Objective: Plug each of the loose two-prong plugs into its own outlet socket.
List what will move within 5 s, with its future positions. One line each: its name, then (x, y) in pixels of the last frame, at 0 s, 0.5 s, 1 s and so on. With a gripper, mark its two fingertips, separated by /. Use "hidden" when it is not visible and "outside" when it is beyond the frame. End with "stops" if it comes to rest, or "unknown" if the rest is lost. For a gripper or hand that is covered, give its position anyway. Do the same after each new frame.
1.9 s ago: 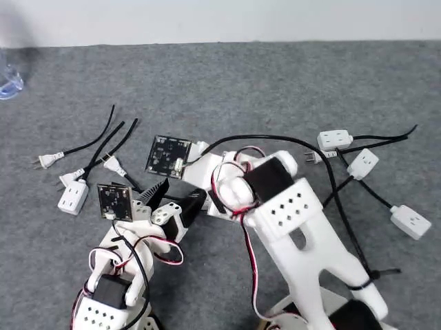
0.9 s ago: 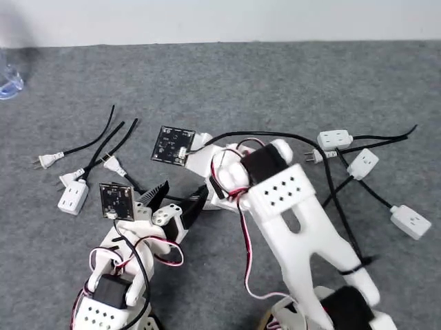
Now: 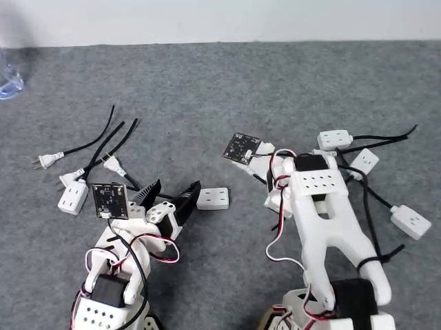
white two-prong plug with black cord: (265, 181) (277, 175) (277, 177) (283, 183) (282, 183) (282, 183) (283, 182) (283, 182) (291, 197) stops
right gripper: (269, 190)/(276, 180) (278, 184)/(285, 174) (270, 178)/(277, 169) (260, 175)/(267, 164) (259, 173)/(269, 161) (258, 176)/(272, 159) (258, 182)/(274, 161) (260, 185)/(274, 164) (269, 201)/(278, 180) (268, 201)/(275, 184) (265, 201)/(272, 185)

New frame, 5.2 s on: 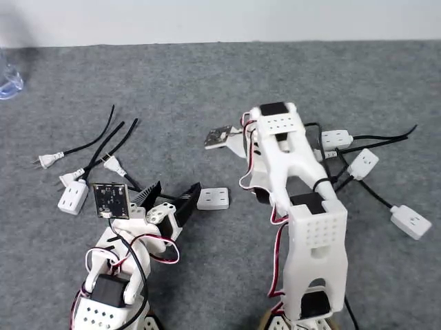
white two-prong plug with black cord: (289, 199) hidden hidden hidden hidden hidden hidden (276, 199) (260, 204) (250, 207) hidden
right gripper: (264, 202)/(271, 186) (264, 194)/(274, 179) (264, 187)/(276, 172) (264, 182)/(277, 167) (265, 181)/(278, 166) (265, 186)/(277, 172) (264, 187)/(274, 175) (250, 192)/(255, 182) (222, 197)/(227, 186) (208, 199)/(213, 189) (205, 199)/(210, 189)

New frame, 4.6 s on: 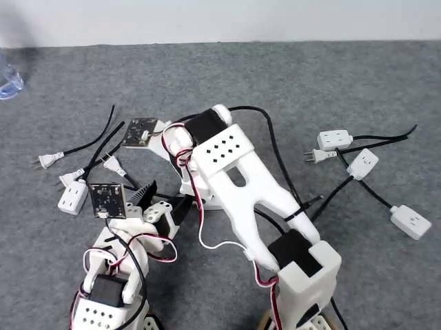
white two-prong plug with black cord: (248, 207) hidden hidden hidden (289, 207) (303, 215) (319, 209) (317, 211) (317, 211) (319, 211) hidden
left gripper: (155, 180)/(194, 184) (156, 181)/(195, 185) (158, 182)/(196, 185) (159, 183)/(198, 186) (159, 184)/(199, 185) (159, 184)/(199, 185) (159, 184)/(199, 185) (159, 184)/(199, 185) (162, 184)/(201, 186) (163, 188)/(203, 190) (163, 188)/(203, 190)
right gripper: (205, 200)/(210, 190) (205, 199)/(210, 189) (205, 198)/(210, 187) (205, 197)/(210, 186) (257, 206)/(263, 195) (267, 230)/(273, 218) (278, 227)/(281, 215) (286, 229)/(285, 216) (282, 229)/(280, 217) stops

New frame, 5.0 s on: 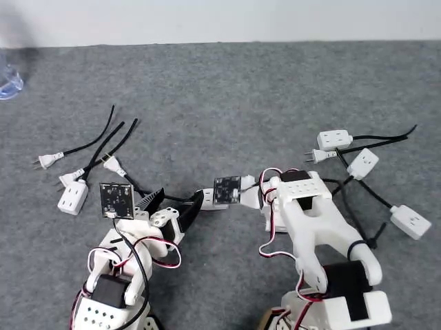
right gripper: (279, 228)/(279, 217) (279, 227)/(279, 215) (279, 226)/(279, 215) (279, 226)/(279, 214) (280, 222)/(280, 210) (280, 217)/(281, 205) (281, 218)/(282, 206) (283, 220)/(284, 209) stops

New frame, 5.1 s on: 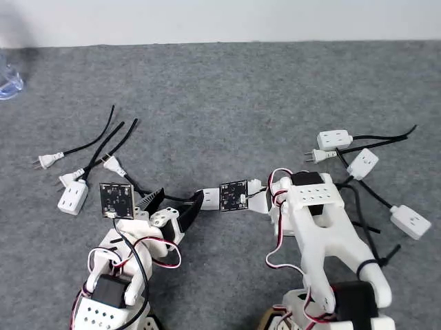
white two-prong plug with black cord: (320, 217) (320, 217) (320, 217) (318, 218) (311, 219) (309, 219) (309, 219) (309, 219) hidden hidden (252, 201)
right gripper: (285, 221)/(284, 210) (285, 222)/(284, 210) (284, 223)/(283, 212) (282, 222)/(281, 210) (276, 222)/(277, 210) (274, 222)/(275, 210) (275, 222)/(275, 210) (274, 222)/(274, 211) (265, 218)/(265, 207) (239, 210)/(240, 198) (220, 202)/(222, 190)

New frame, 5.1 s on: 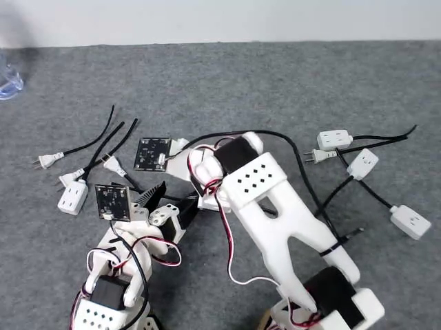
white two-prong plug with black cord: (252, 201) hidden (240, 190) (253, 191) (257, 192) (229, 186) (222, 184) (222, 184) (222, 196) (225, 174) (210, 175)
left gripper: (164, 180)/(201, 187) (161, 184)/(196, 190) (153, 184)/(190, 184) (143, 187)/(181, 183) stops
right gripper: (216, 200)/(218, 188) (212, 200)/(214, 188) (218, 191)/(220, 180) (238, 186)/(239, 174) (266, 192)/(268, 171) (279, 205)/(283, 180) (247, 215)/(257, 192) (237, 219)/(250, 202) (240, 222)/(248, 211) (246, 199)/(254, 190) (234, 201)/(241, 192)

